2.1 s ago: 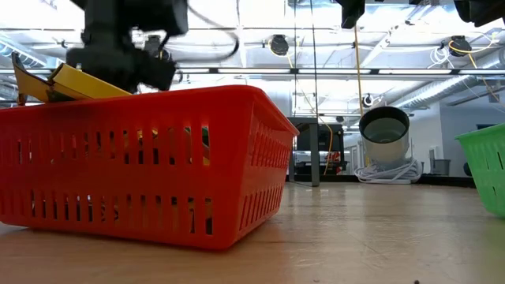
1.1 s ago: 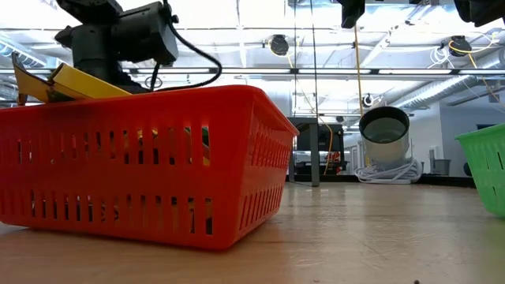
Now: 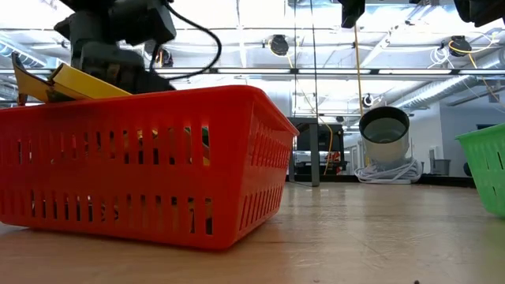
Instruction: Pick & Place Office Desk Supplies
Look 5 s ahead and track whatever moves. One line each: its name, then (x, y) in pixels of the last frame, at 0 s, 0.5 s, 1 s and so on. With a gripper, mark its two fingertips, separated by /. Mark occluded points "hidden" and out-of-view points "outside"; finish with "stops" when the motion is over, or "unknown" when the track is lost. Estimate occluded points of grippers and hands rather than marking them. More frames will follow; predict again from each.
clear bag with red item: hidden hidden (138, 69) (197, 28) hidden hidden (496, 90) hidden hidden hidden hidden
robot's left gripper: (109, 169)/(110, 169) (124, 150)/(124, 150) (145, 46)/(145, 45) outside outside outside outside outside outside outside outside
robot's right gripper: outside outside outside/(302, 4) outside/(306, 8) outside/(315, 9) outside/(317, 9) (311, 1)/(317, 12) outside/(315, 8) outside/(315, 7) outside outside

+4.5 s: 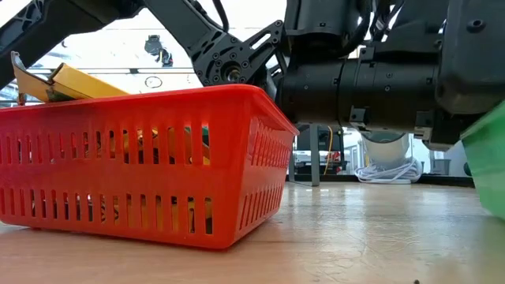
robot's left gripper: outside outside outside (484, 70)/(503, 57) (402, 11)/outside outside outside (81, 75)/(72, 50) (92, 124)/(81, 117) (70, 155)/(51, 152) (68, 176)/(51, 175)

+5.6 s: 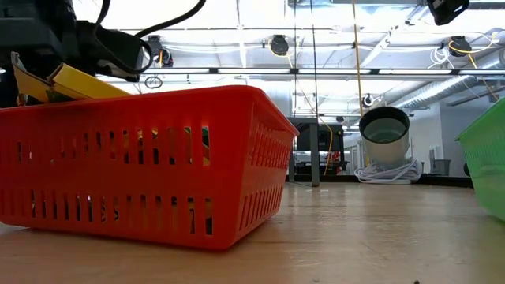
clear bag with red cord: hidden hidden hidden hidden (114, 9) (285, 9) (387, 9) hidden hidden hidden hidden
robot's left gripper: (76, 174)/(62, 175) (69, 187)/(60, 186) (64, 187)/(64, 187) (88, 116)/(88, 116) outside outside outside outside outside outside outside

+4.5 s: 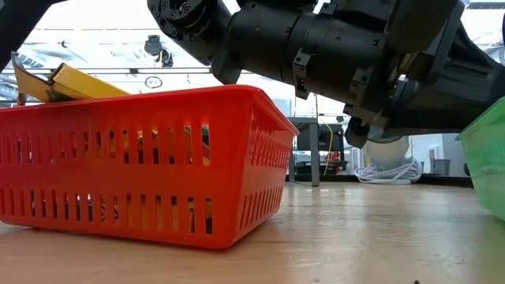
robot's left gripper: outside outside outside (439, 72)/(488, 30) (424, 41)/outside (411, 53)/(473, 2) (454, 78)/outside outside outside outside outside

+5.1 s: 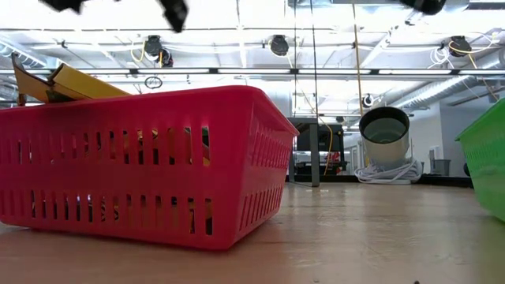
green plastic basket: (496, 159) (496, 159) (495, 151) (493, 131) (491, 110) (481, 151) (477, 167) (477, 167) (477, 167) (478, 157) (483, 113)
robot's right gripper: outside (461, 59)/(460, 75) outside outside outside outside outside outside outside outside outside

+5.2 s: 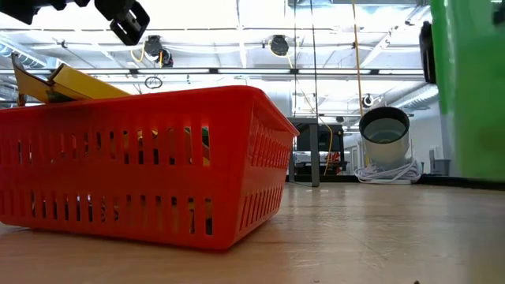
green plastic basket: (485, 88) (405, 62) (269, 73) (224, 110) (232, 133) (240, 155) (245, 169) stops
robot's right gripper: outside (398, 93)/(398, 93) (289, 101)/(289, 101) (258, 117)/(258, 117) (275, 142)/(275, 142) (268, 141)/(277, 144) (253, 48)/(267, 55) outside outside/(392, 13) outside/(405, 8) outside/(405, 10)

